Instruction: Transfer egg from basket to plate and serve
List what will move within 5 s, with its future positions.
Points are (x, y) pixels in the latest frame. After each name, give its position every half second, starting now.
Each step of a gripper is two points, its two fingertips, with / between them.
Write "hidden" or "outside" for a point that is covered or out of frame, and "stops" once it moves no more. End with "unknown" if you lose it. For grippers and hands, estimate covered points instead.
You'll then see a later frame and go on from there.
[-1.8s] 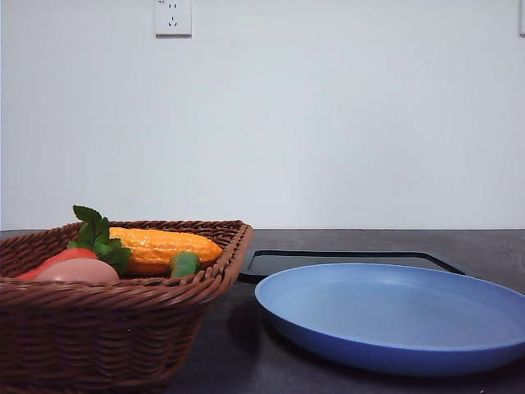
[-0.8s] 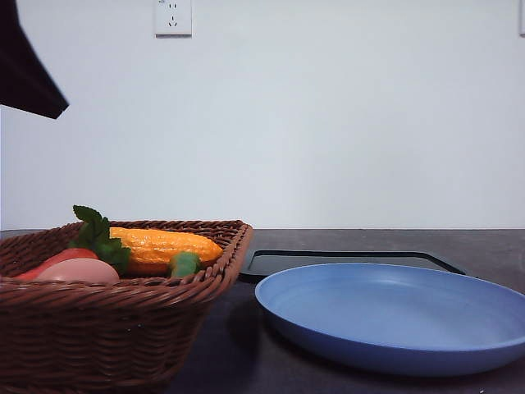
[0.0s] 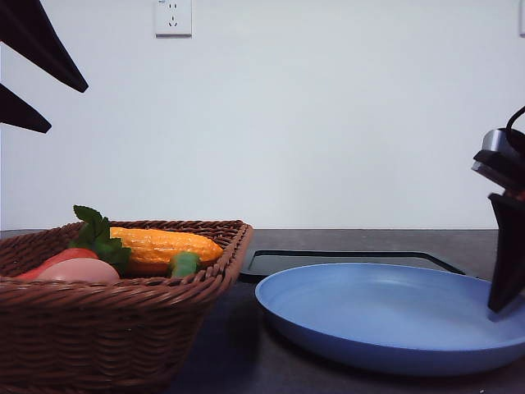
brown egg: (78, 282) (78, 282) (78, 282) (78, 282) (69, 283) (60, 286) (48, 280) (128, 121) (244, 32) (256, 91) (273, 142)
blue plate: (399, 318) (406, 320) (420, 213) (420, 108) (422, 105) (422, 105) (422, 105) (395, 130) (294, 176) (280, 171) (284, 172)
left gripper: (85, 89)/(49, 128) (71, 94)/(33, 138) (82, 108)/(40, 143) (108, 230)/(65, 240) (106, 290)/(58, 278) (89, 300)/(46, 283) (84, 294)/(39, 274) (160, 126)/(105, 112) (281, 13)/(223, 45) (292, 72)/(231, 94) (294, 102)/(233, 122)
right gripper: (492, 309)/(505, 327) (510, 298)/(521, 314) outside (521, 99)/(523, 113) (523, 97)/(523, 111) (523, 97)/(523, 111) (523, 97)/(523, 111) (495, 124)/(504, 137) (395, 171)/(405, 182) (392, 166)/(402, 177) (400, 165)/(410, 176)

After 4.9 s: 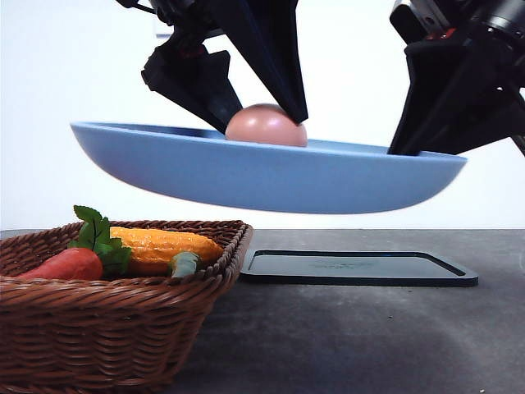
brown egg: (267, 138) (301, 156) (309, 192) (324, 221) (324, 233) (319, 240) (315, 247) stops
blue plate: (269, 167) (345, 189) (358, 210) (359, 229) (358, 239) (357, 246) (355, 252) stops
left gripper: (302, 120)/(238, 134) (262, 29)/(215, 73) outside outside outside outside outside outside (44, 73)/(39, 81) (47, 74)/(41, 83) outside
right gripper: (389, 163)/(399, 173) (444, 175)/(454, 185) (435, 201)/(443, 209) (422, 224)/(430, 230) (420, 185)/(428, 189) (422, 129)/(428, 132) (423, 77)/(428, 80) (428, 94)/(433, 98) (432, 111)/(437, 117) (433, 117)/(438, 124) (433, 117)/(438, 124)

